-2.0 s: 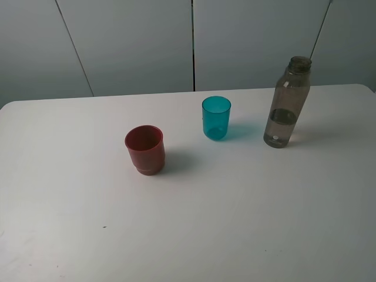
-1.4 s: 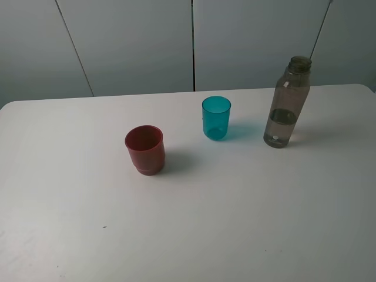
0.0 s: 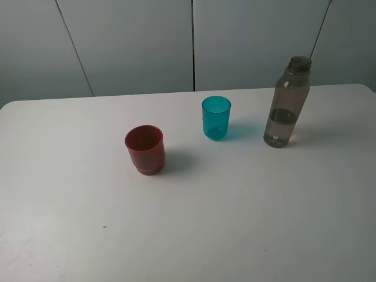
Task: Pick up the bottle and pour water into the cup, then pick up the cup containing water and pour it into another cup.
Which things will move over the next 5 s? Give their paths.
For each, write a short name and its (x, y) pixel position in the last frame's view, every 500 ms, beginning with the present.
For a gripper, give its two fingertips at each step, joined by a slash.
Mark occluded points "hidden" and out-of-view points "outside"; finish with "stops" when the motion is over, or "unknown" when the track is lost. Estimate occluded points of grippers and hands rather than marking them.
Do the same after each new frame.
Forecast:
smoky transparent bottle: (288, 103) (288, 103) (288, 103) (288, 103) (288, 103) (288, 103) (288, 102) (289, 102) (286, 91) (281, 77) (276, 77)
black robot gripper: outside (307, 89)/(348, 89) (295, 99)/(334, 99) (278, 110)/(323, 107) (271, 110)/(313, 106) (267, 104)/(306, 101) (268, 102)/(301, 100) (268, 102)/(300, 100) (266, 96)/(298, 90) (264, 88)/(292, 74) (263, 92)/(282, 68)

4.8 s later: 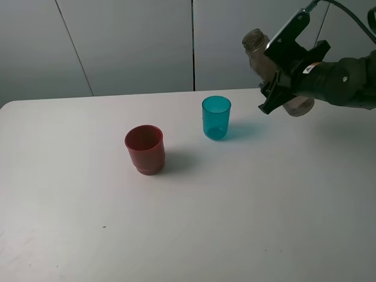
smoky transparent bottle: (278, 73) (273, 82) (270, 81) (270, 76) (271, 75) (272, 72) (270, 68) (269, 65) (268, 62) (266, 61) (264, 59)
black robot gripper: (263, 87)/(288, 67) (263, 98)/(275, 70) (263, 101)/(268, 67) (265, 98)/(266, 61) (267, 97)/(264, 59) (269, 95)/(264, 57) (270, 91)/(261, 54) (271, 87)/(258, 51) (270, 85)/(257, 49) (269, 83)/(254, 48) (269, 80)/(252, 47)

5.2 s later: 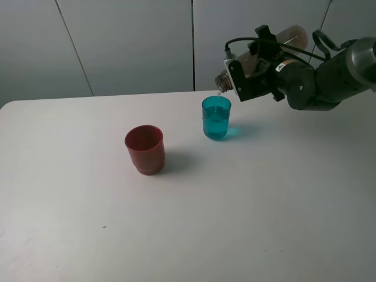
smoky transparent bottle: (263, 58) (263, 58) (262, 57) (261, 61) (275, 66) (288, 84) (285, 97) (288, 99) (291, 103) stops
black robot gripper: (269, 79)/(251, 46) (268, 79)/(250, 46) (267, 78)/(250, 45) (251, 80)/(262, 46) (256, 76)/(287, 63) (268, 88)/(301, 83) (265, 98)/(300, 94) (264, 86)/(308, 80) (272, 52)/(320, 41) (264, 54)/(313, 42) (250, 70)/(297, 56)

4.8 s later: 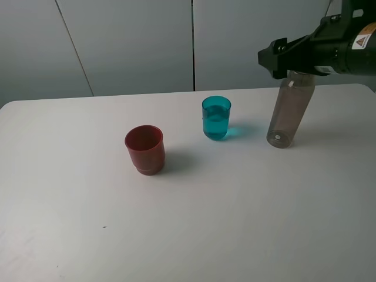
teal transparent cup: (216, 118) (216, 118) (216, 118) (216, 118) (216, 118) (216, 118) (216, 118) (216, 118) (216, 118) (214, 117) (209, 112)
black robot gripper: (260, 56)/(309, 42) (236, 90)/(279, 76) (217, 117)/(255, 103) (211, 120)/(247, 106) (205, 123)/(240, 109) (199, 125)/(233, 111) (197, 123)/(229, 110) (196, 121)/(228, 109) (197, 120)/(227, 109) (198, 121)/(224, 109) (193, 119)/(219, 105)

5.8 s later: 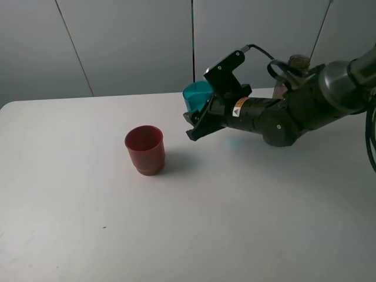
teal transparent cup: (201, 104) (188, 106) (175, 106) (172, 109) (168, 105) (165, 102) (163, 99) (160, 98) (160, 99) (159, 99) (157, 96)
black robot gripper: (186, 115)/(212, 99) (176, 122)/(198, 98) (167, 124)/(183, 95) (167, 127)/(178, 94) (166, 124)/(174, 89) (165, 121)/(171, 84) (164, 118)/(167, 80) (163, 117)/(163, 79) (164, 118)/(162, 79) (167, 117)/(158, 79) (168, 114)/(155, 76)

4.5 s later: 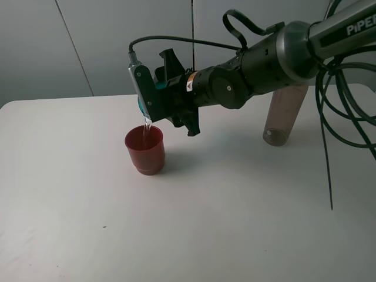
teal transparent cup: (159, 99) (157, 96) (155, 92) (153, 91) (152, 89) (152, 89) (152, 88) (152, 88) (155, 84) (162, 72) (167, 66)
black robot gripper: (167, 117)/(158, 79) (168, 114)/(155, 76) (169, 109)/(153, 71) (169, 107)/(150, 69) (168, 104)/(148, 67) (168, 103)/(146, 66) (168, 103)/(146, 66) (168, 102)/(146, 66) (165, 98)/(153, 64) (156, 87)/(171, 60) (150, 80)/(182, 57)

